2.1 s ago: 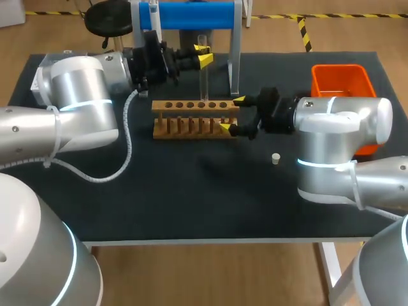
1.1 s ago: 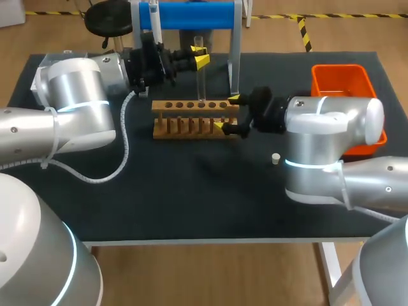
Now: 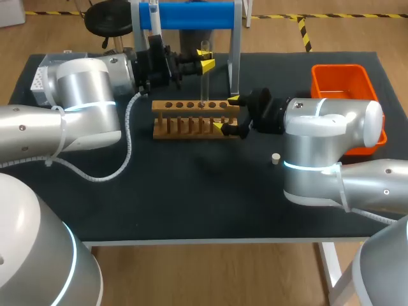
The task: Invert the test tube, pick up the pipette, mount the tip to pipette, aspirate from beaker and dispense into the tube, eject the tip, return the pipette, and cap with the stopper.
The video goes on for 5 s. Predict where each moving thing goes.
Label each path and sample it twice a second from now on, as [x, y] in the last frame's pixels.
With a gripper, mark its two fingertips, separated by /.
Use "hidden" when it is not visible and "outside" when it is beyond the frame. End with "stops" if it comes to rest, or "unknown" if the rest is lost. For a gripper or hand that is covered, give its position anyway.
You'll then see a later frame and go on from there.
clear glass test tube: [205, 74] [204, 75] [204, 76] [203, 76] [203, 76] [202, 79] [202, 82] [201, 83] [201, 85] [201, 88] [201, 91]
robot's left gripper: [213, 55]/[215, 60] [214, 60]/[216, 65] [213, 59]/[214, 63] [210, 57]/[212, 62] [210, 58]/[212, 63] [210, 61]/[212, 66] [210, 64]/[212, 69] [209, 66]/[211, 70] [209, 68]/[211, 72] [209, 71]/[211, 75] [208, 73]/[210, 78]

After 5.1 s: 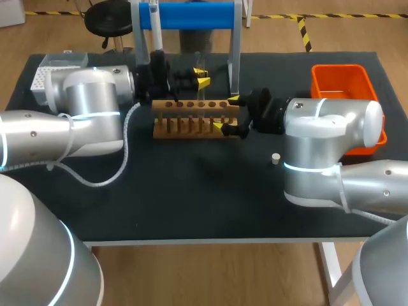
clear glass test tube: [201, 91] [200, 94] [200, 97] stops
robot's left gripper: [208, 74]/[210, 79] [207, 78]/[209, 82] [207, 80]/[209, 84] [200, 70]/[207, 88] [164, 76]/[175, 93] [125, 90]/[140, 106] [121, 91]/[137, 107] [78, 99]/[99, 112] [29, 97]/[56, 107] [24, 87]/[50, 96] [30, 79]/[56, 86]

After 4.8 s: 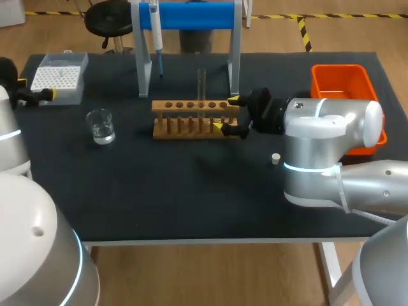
robot's left gripper: [27, 83]/[54, 90] [31, 77]/[58, 83] [34, 76]/[61, 81] [36, 75]/[62, 80] [36, 75]/[63, 80] [36, 75]/[62, 80] [38, 74]/[65, 78] [43, 71]/[69, 75] [47, 69]/[72, 74] [48, 69]/[73, 73] [53, 67]/[71, 70]

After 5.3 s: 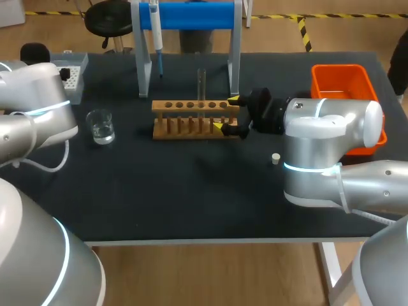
robot's left gripper: [55, 68]/[68, 70] [56, 69]/[68, 71] [57, 69]/[67, 71] [61, 70]/[63, 70] [61, 69]/[63, 69] [60, 66]/[62, 66] [58, 64]/[60, 64] [56, 60]/[58, 61] [53, 54]/[55, 54] [63, 50]/[65, 51] [59, 49]/[61, 50]

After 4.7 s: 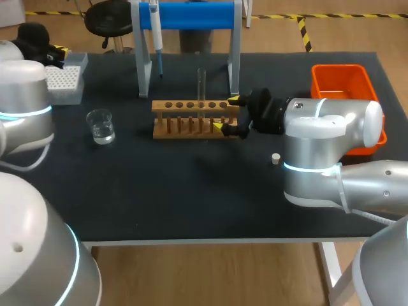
translucent blue pipette tip: hidden [55, 60] [87, 64] [126, 78] [160, 88] [178, 90] [182, 89] stops
robot's left gripper: [64, 49]/[66, 50] [59, 49]/[61, 50] [92, 56]/[94, 57] [135, 74]/[136, 75] [167, 83]/[168, 84] [187, 83]/[188, 84] stops
robot's right gripper: [213, 125]/[226, 103] [213, 125]/[226, 103] [213, 125]/[226, 103] [213, 125]/[226, 103] [213, 125]/[226, 103] [213, 125]/[226, 103] [213, 125]/[226, 103] [215, 119]/[227, 97] [232, 119]/[237, 96] [234, 121]/[232, 99] [218, 119]/[216, 97]

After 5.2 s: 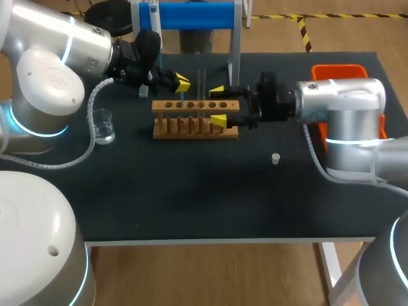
translucent blue pipette tip: [182, 89] [182, 89] [182, 89] [182, 89] [182, 89] [182, 89] [206, 94] [237, 99] [270, 106] [298, 114] [307, 116]
robot's left gripper: [188, 84]/[189, 85] [188, 84]/[189, 85] [188, 84]/[189, 85] [188, 84]/[189, 85] [188, 84]/[189, 85] [188, 83]/[189, 85] [186, 79]/[191, 90] [184, 74]/[194, 95] stops
robot's right gripper: [209, 118]/[208, 96] [192, 114]/[192, 91] [179, 109]/[179, 86] [172, 105]/[172, 85] [169, 101]/[169, 88] [169, 95]/[169, 94] [174, 96]/[174, 95] [211, 100]/[211, 99] [258, 104]/[258, 103] [286, 114]/[286, 112] [295, 116]/[295, 114]

